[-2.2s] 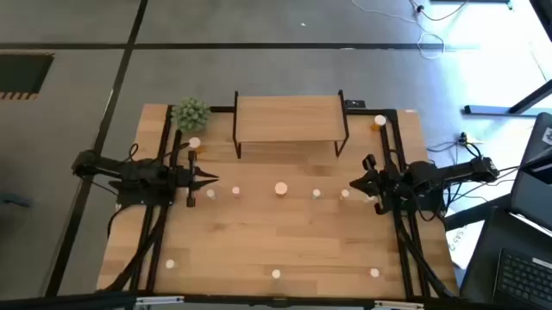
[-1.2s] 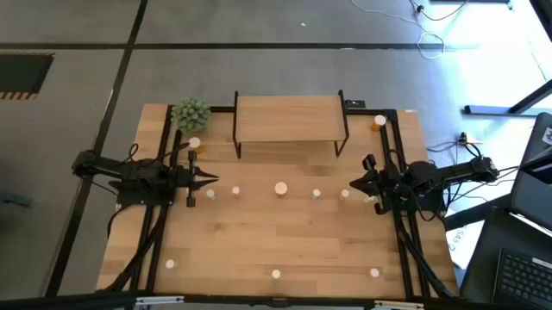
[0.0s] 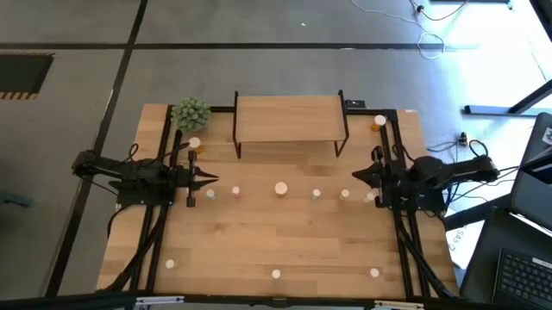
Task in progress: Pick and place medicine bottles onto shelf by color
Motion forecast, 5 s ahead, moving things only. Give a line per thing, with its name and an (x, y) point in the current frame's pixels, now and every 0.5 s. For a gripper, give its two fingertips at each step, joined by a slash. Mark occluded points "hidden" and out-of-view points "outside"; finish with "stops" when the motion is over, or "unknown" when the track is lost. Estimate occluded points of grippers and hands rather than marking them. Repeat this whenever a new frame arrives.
robot's left gripper: (219, 179)/(219, 180) (219, 176)/(219, 178) (219, 176)/(219, 178) (213, 160)/(214, 161) (219, 150)/(220, 152) (225, 151)/(226, 153) (222, 154)/(223, 155) (221, 157)/(222, 158) (229, 153)/(229, 155) (233, 154)/(234, 156) (233, 150)/(234, 151)
robot's right gripper: (352, 173)/(352, 173) (353, 152)/(353, 152) (364, 155)/(364, 155) (378, 170)/(378, 170) (382, 177)/(382, 177) (379, 182)/(381, 180) (370, 183)/(371, 177) (363, 186)/(364, 179) (372, 184)/(374, 177) (380, 187)/(384, 182) (373, 196)/(378, 194)

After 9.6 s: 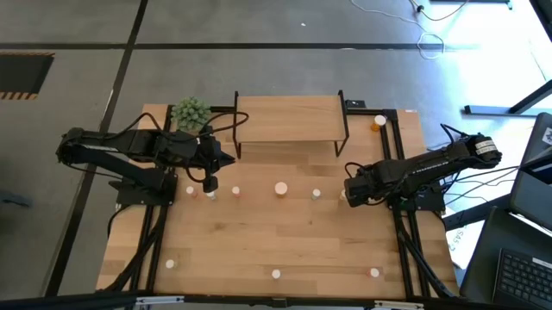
robot's left gripper: (236, 160)/(236, 161) (236, 160)/(236, 161) (236, 160)/(236, 161) (236, 160)/(236, 161) (236, 156)/(236, 157) (236, 156)/(236, 157) (236, 156)/(236, 157) (235, 151)/(236, 153) (243, 141)/(243, 142) (249, 133)/(249, 135) (249, 134)/(250, 135)
robot's right gripper: (364, 199)/(375, 195) (364, 199)/(375, 196) (366, 199)/(373, 196) (366, 199)/(373, 197) (367, 202)/(374, 200) (367, 199)/(374, 197) (361, 192)/(367, 189) (351, 173)/(357, 170) (347, 153)/(352, 149) (335, 122)/(340, 118) (330, 100)/(335, 96)

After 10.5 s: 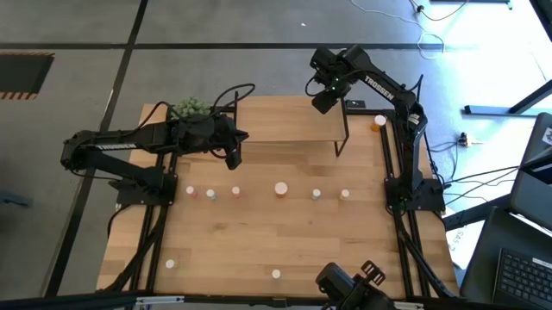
robot's left gripper: (249, 134)/(250, 135) (249, 134)/(250, 135) (249, 134)/(250, 135) (249, 134)/(250, 135) (248, 134)/(249, 135) (248, 139)/(248, 140) (244, 152)/(244, 154) (241, 158)/(242, 160) stops
robot's right gripper: (330, 103)/(336, 98) (330, 103)/(336, 98) (330, 103)/(336, 97) (327, 89)/(333, 84) (330, 98)/(335, 90) (335, 129)/(336, 119) (353, 158)/(355, 149) (356, 193)/(359, 184) (360, 196)/(363, 188) (353, 201)/(354, 192) (349, 201)/(348, 192)

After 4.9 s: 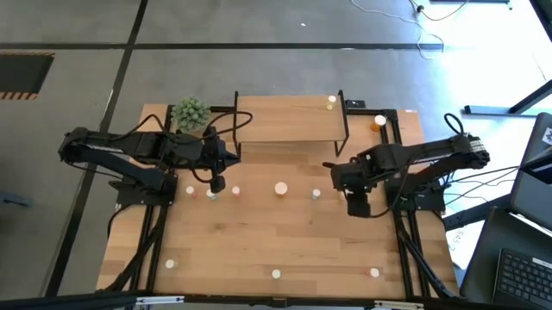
robot's right gripper: (350, 201)/(350, 192) (326, 198)/(325, 189) (318, 200)/(317, 192) (317, 197)/(317, 193) (317, 196)/(316, 187) stops

